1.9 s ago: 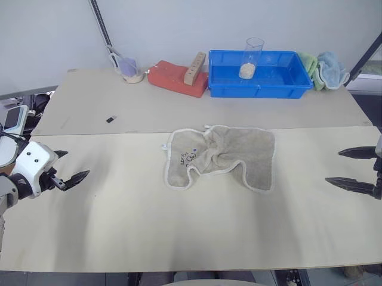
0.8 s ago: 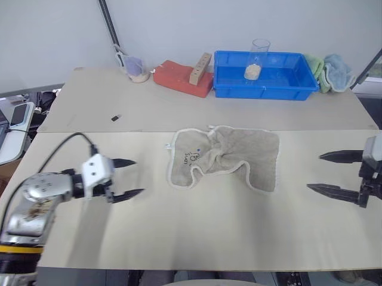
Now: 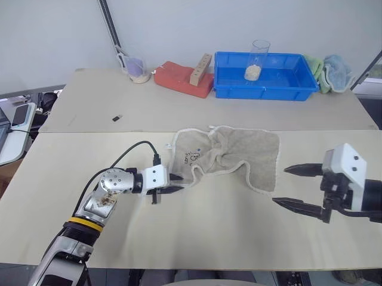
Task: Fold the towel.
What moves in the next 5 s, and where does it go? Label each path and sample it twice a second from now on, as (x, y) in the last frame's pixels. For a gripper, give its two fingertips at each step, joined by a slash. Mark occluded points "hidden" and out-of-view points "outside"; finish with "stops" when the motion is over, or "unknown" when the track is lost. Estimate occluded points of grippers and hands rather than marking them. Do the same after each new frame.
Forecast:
grey towel with white trim: (223, 157) (223, 157) (220, 155) (217, 153) (211, 102) (200, 164) (205, 181) (205, 177) (205, 172) stops
left gripper: (183, 178)/(184, 188) (180, 181)/(180, 184) (166, 158)/(166, 161) (152, 136)/(152, 138) (128, 81)/(129, 83) (120, 188)/(120, 190) (119, 201)/(120, 204) (128, 183)/(128, 185) (136, 165)/(136, 167) (142, 155)/(143, 159) (156, 156)/(156, 176)
right gripper: (284, 170)/(272, 199) (267, 175)/(254, 196) (274, 164)/(267, 175) (281, 153)/(281, 154) (296, 94)/(295, 95) (282, 189)/(280, 191) (295, 211)/(293, 213) (288, 189)/(286, 191) (281, 168)/(279, 170) (278, 156)/(274, 158) (294, 160)/(278, 165)

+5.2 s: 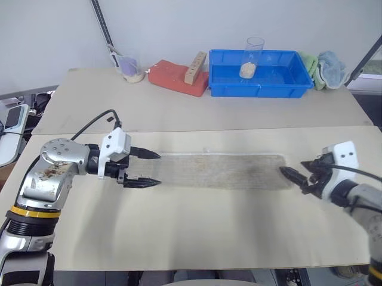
grey towel with white trim: (205, 170) (205, 170) (215, 171) (211, 169) (207, 171) (207, 171) (207, 171) (208, 171) (218, 171) (235, 168) (241, 170)
left gripper: (161, 157)/(161, 182) (169, 157)/(169, 185) (169, 154)/(169, 180) (169, 153)/(170, 179) (162, 152)/(166, 179) (134, 154)/(150, 167) (134, 170)/(153, 171) (153, 168)/(163, 168) (179, 162)/(181, 164) (234, 146)/(236, 148) (258, 158)/(261, 160)
right gripper: (300, 162)/(279, 167) (292, 175)/(278, 174) (291, 174)/(290, 176) (258, 153)/(257, 155) (221, 167)/(220, 169) (221, 154)/(206, 175) (216, 151)/(207, 178) (219, 154)/(212, 184) (237, 159)/(231, 190) (274, 167)/(266, 197) (291, 171)/(282, 202)

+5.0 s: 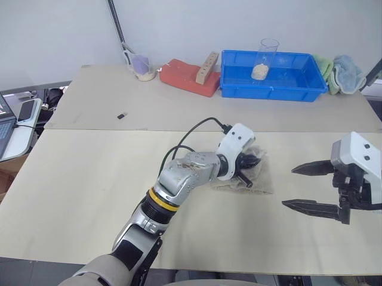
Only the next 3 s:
grey towel with white trim: (241, 170) (240, 171) (237, 171) (239, 171) (243, 167) (273, 153) (282, 150)
left gripper: (258, 158)/(261, 160) (263, 149)/(285, 169) (208, 135)/(213, 165) (184, 154)/(182, 188) (184, 149)/(182, 186) (184, 141)/(186, 176) (153, 144)/(160, 175)
right gripper: (291, 171)/(282, 202) (292, 167)/(282, 197) (278, 143)/(257, 163) (267, 160)/(251, 164) (257, 158)/(255, 159) (288, 142)/(286, 143) (302, 140)/(293, 153)

